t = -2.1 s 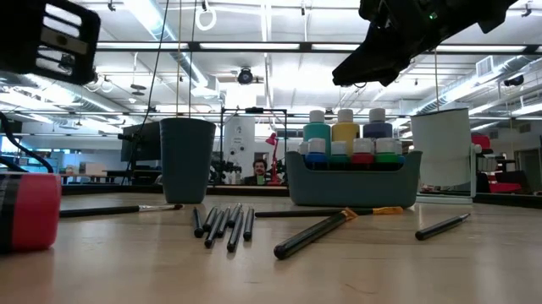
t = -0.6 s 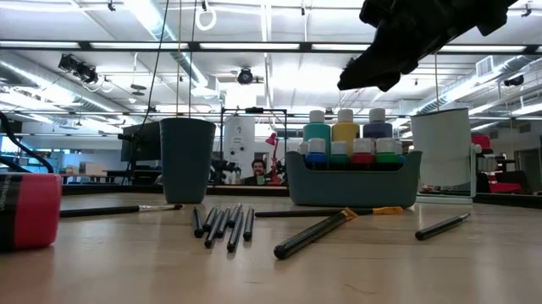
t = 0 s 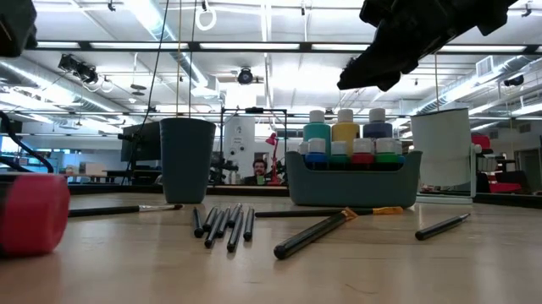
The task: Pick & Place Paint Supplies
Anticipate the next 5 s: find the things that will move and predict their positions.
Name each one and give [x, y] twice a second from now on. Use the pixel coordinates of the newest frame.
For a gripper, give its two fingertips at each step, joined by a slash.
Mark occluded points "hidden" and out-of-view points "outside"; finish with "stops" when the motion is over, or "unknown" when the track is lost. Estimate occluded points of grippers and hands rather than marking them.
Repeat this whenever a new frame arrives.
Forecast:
red paint bottle with black label: [8, 215] [24, 215] [230, 95] [284, 87] [306, 75] [329, 63] [334, 58] [337, 59] [324, 60] [322, 40] [329, 48]
robot's left gripper: outside outside [181, 117]/[171, 111] [255, 97]/[247, 100] [298, 58]/[288, 71] [308, 49]/[298, 63] [315, 39]/[303, 57] [290, 17]/[285, 30] outside [286, 12]/outside [310, 9]/outside
robot's right gripper: [341, 80]/[338, 87] [340, 79]/[337, 86] [323, 38]/[316, 53] [322, 37]/[312, 54] [311, 46]/[308, 67] [310, 47]/[306, 75] [316, 55]/[312, 77] [324, 61]/[319, 82] [304, 64]/[303, 78] [303, 48]/[299, 59] [310, 59]/[305, 69]

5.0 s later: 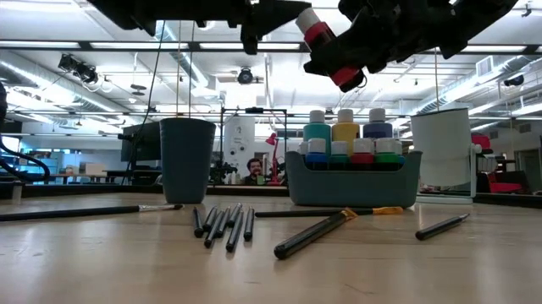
red paint bottle with black label: [329, 48] [328, 49] [327, 50] [325, 54] [321, 62] [321, 77] [333, 121] [329, 155] [329, 160] [342, 171] [342, 171]
robot's left gripper: [310, 9]/outside [310, 23]/[315, 6] [307, 38]/[312, 23] [308, 36]/[314, 20] [309, 34]/[313, 22] [306, 48]/[311, 37] [332, 97]/[341, 94] [325, 125]/[334, 124] [326, 130]/[336, 128] [328, 114]/[340, 111] [276, 83]/[285, 71]
robot's right gripper: [310, 59]/[305, 69] [311, 64]/[306, 73] [310, 67]/[305, 76] [307, 61]/[303, 70] [308, 61]/[303, 72] [354, 60]/[348, 72] [369, 59]/[364, 68] stops

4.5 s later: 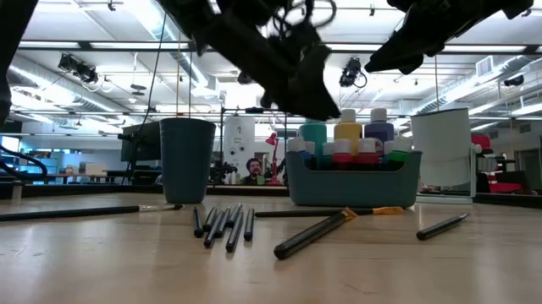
black paintbrush with silver ferrule: [85, 212] [85, 212] [85, 212] [85, 212] [85, 212] [85, 212] [91, 200] [130, 131] [185, 56] [197, 89] [205, 121]
robot's left gripper: [328, 114]/[340, 111] [276, 83]/[285, 71] [200, 155]/[209, 149] [186, 196]/[194, 194] [182, 199]/[189, 197] [178, 208]/[185, 209] [169, 219]/[172, 220] [219, 111]/[219, 111] [209, 26]/[209, 26] [213, 62]/[213, 62] [223, 98]/[223, 99]

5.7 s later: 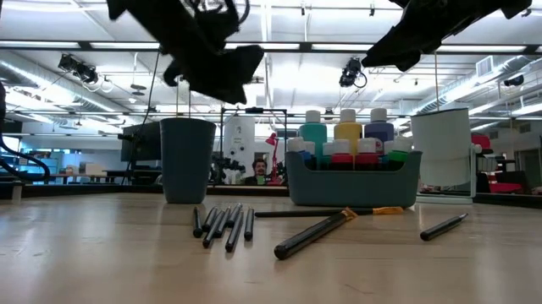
black fine-tipped paintbrush: [442, 226] [442, 226] [442, 226] [433, 225] [411, 222] [379, 198] [308, 90] [276, 44] [270, 62] [265, 80] [265, 77]
thick black paintbrush with orange bristles: [314, 234] [314, 234] [314, 234] [312, 233] [305, 231] [299, 230] [293, 230] stops
robot's left gripper: [238, 100]/[249, 100] [257, 98]/[267, 88] [256, 93]/[265, 83] [256, 92]/[265, 83] [256, 92]/[265, 83] [256, 91]/[266, 83] [280, 81]/[288, 65] [295, 70]/[304, 51] [302, 64]/[311, 44] [296, 75]/[305, 59] [293, 80]/[302, 65]
robot's right gripper: [367, 57]/[362, 65] [366, 56]/[361, 64] [429, 76]/[411, 89] [473, 160]/[441, 166] [473, 226]/[443, 220] [460, 214]/[457, 214] [353, 98]/[353, 98] [319, 47]/[319, 47] [307, 65]/[307, 65] stops

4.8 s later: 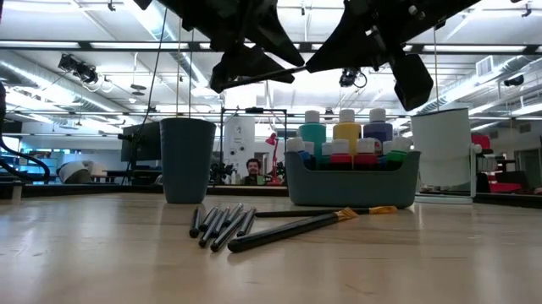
black fine-tipped paintbrush: [264, 77] [267, 76] [263, 77] [259, 77] [250, 75] [230, 70] [211, 71] [198, 98] [193, 108] hidden hidden
robot's left gripper: [292, 80]/[302, 65] [298, 72]/[308, 58] [295, 78]/[304, 63] [297, 73]/[299, 71] [285, 36]/[286, 34] [236, 2]/[237, 1] [225, 62]/[227, 61] [214, 86]/[215, 85] [212, 91]/[214, 89] [214, 92]/[216, 90] [218, 84]/[220, 82]
robot's right gripper: [307, 67]/[307, 67] [307, 68]/[307, 68] [304, 63]/[304, 63] [301, 65]/[301, 63] [319, 63]/[319, 57] [292, 64]/[292, 60] [274, 61]/[273, 60] [271, 49]/[268, 51] [299, 55]/[286, 60] [356, 196]/[335, 189] [356, 212]/[338, 205]

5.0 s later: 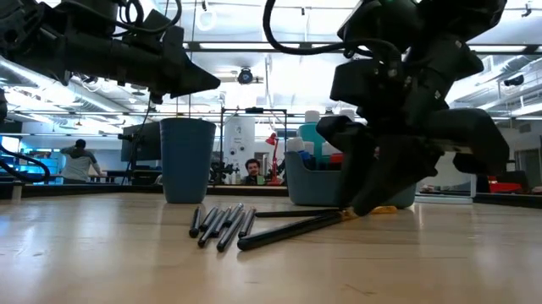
thick black paintbrush with orange bristles: [297, 229] [297, 230] [267, 182] [236, 135] [208, 91] [187, 62] [186, 44] [188, 43] [189, 46] [196, 65] [205, 61]
thin black paintbrush: [196, 222] [196, 222] [186, 222] [176, 222] [170, 222] [181, 222] [181, 222] [172, 222] [176, 222] [180, 222] [180, 222]
thin black paintbrush: [231, 231] [231, 231] [224, 231] [217, 231] [212, 231] stops
robot's left gripper: [218, 84]/[220, 82] [218, 83]/[220, 81] [218, 83]/[220, 81] [224, 46]/[224, 41] [224, 53]/[219, 30] [244, 29]/[239, 2] [243, 45]/[240, 18] [243, 48]/[241, 22] [241, 62]/[240, 40] [242, 58]/[242, 54] [246, 49]/[247, 46]
robot's right gripper: [356, 212]/[338, 205] [371, 220]/[355, 214] [370, 219]/[369, 219] [337, 153]/[337, 153] [272, 90]/[272, 90] [256, 57]/[256, 57] [266, 36]/[266, 36] [263, 41]/[263, 41] [258, 41]/[258, 41] [258, 44]/[258, 39] [258, 46]/[258, 37]

